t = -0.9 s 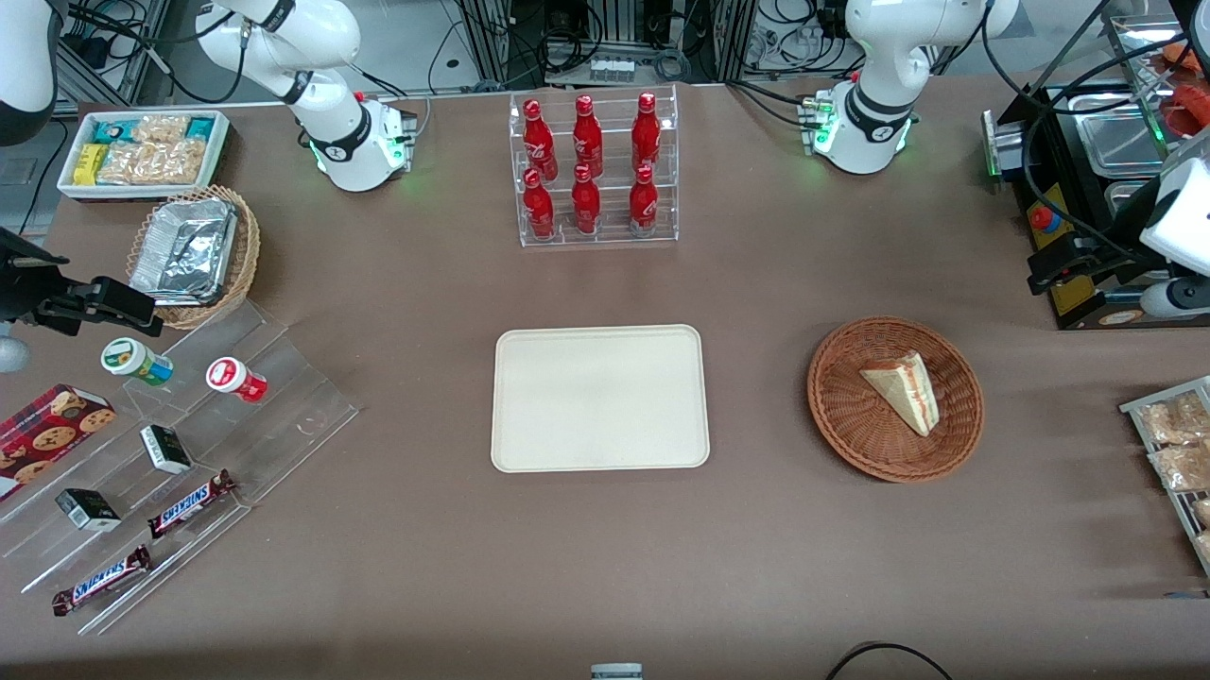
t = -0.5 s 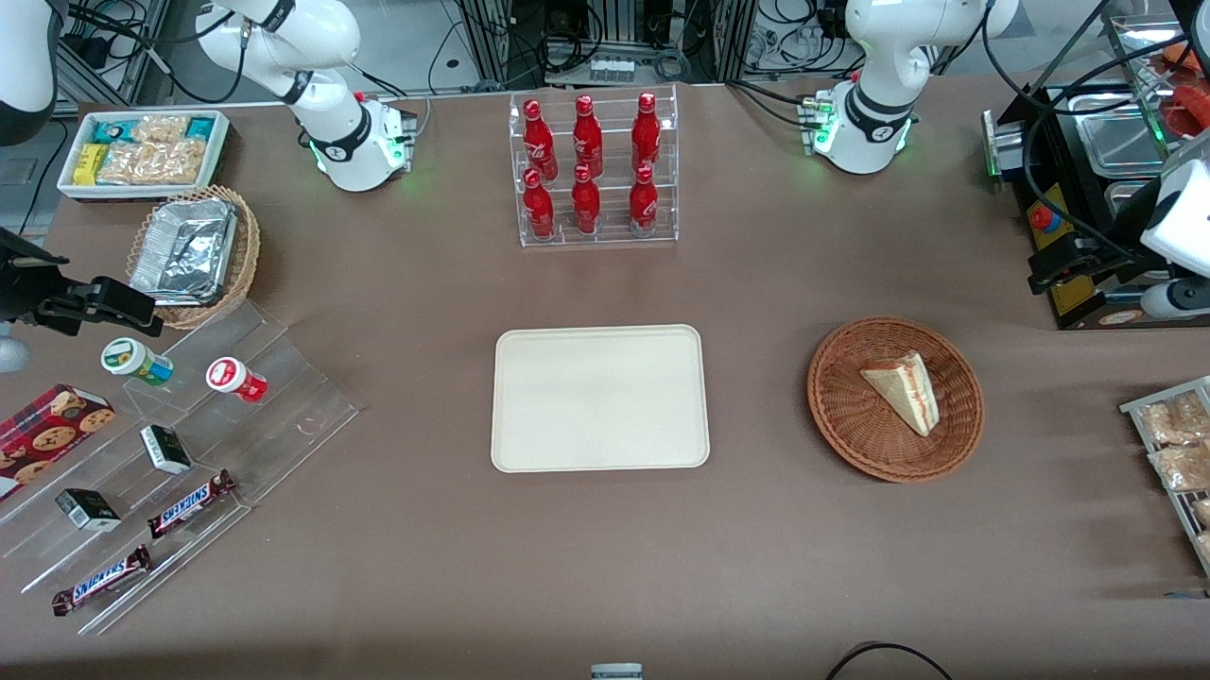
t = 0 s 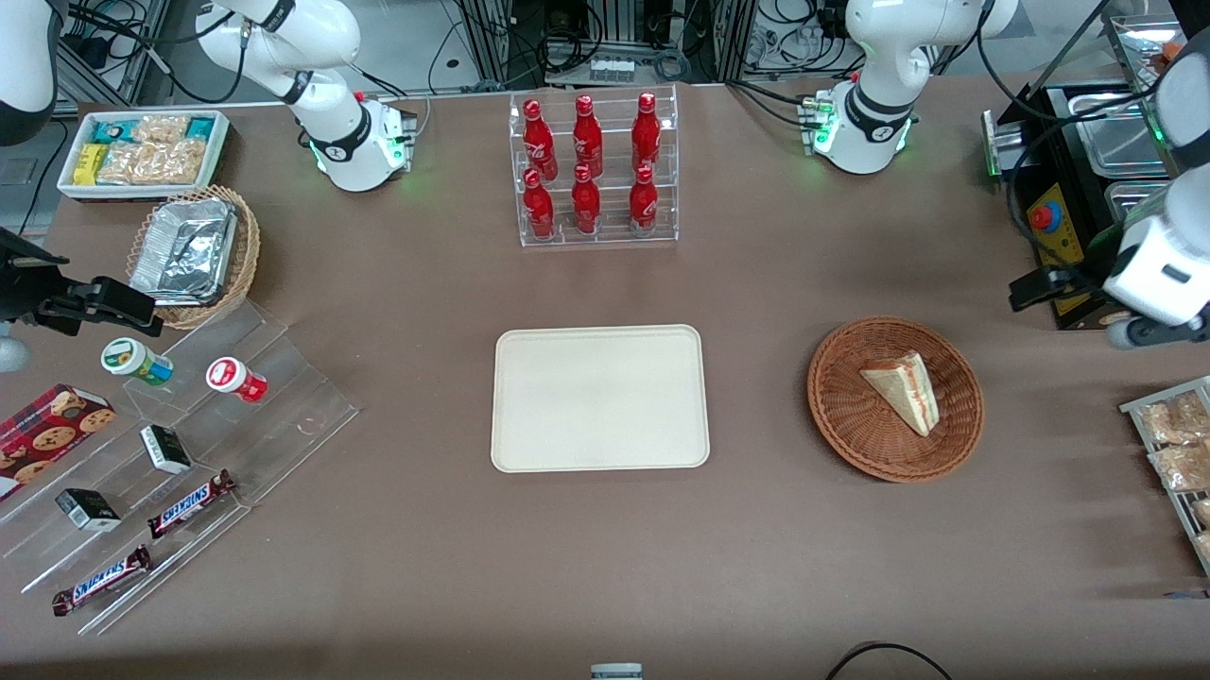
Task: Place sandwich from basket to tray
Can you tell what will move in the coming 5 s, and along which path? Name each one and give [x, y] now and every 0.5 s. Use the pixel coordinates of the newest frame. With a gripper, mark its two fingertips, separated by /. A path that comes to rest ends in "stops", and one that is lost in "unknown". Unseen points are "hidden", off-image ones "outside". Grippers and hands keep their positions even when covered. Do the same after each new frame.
wedge sandwich: [904, 391] [904, 391] [904, 391] [904, 391] [904, 391] [904, 391] [907, 385] [868, 372] [781, 375] [709, 389] [665, 396]
gripper: [1015, 305]/[1086, 293] [972, 341]/[1032, 324] [924, 368]/[975, 346] [894, 384]/[942, 360] [886, 392]/[930, 368] [889, 385]/[911, 372] [900, 373]/[911, 367] [874, 347]/[883, 343] [773, 339]/[783, 338] [706, 363]/[716, 363] [658, 368]/[667, 369]

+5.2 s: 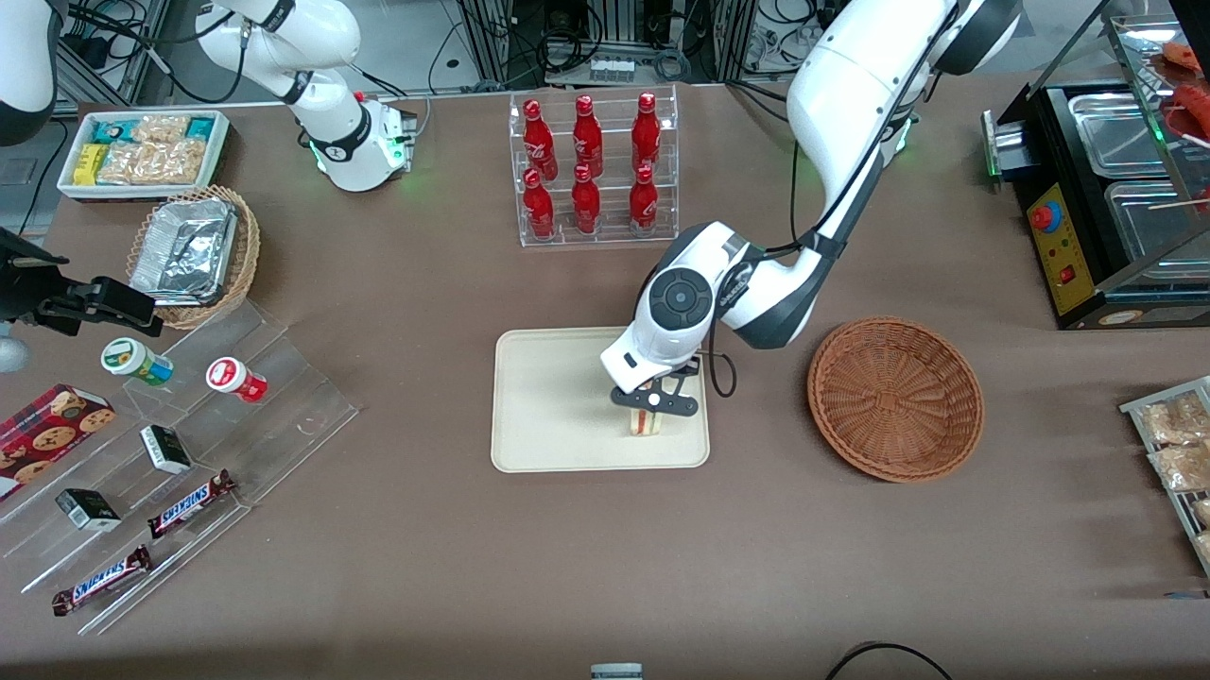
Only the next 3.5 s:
gripper: [647, 373]/[656, 374] [642, 381]/[651, 383] [633, 381]/[660, 384] [618, 386]/[669, 391] [649, 392]/[706, 394] [738, 394]/[802, 393] [857, 401]/[925, 395] [978, 365]/[1048, 351]

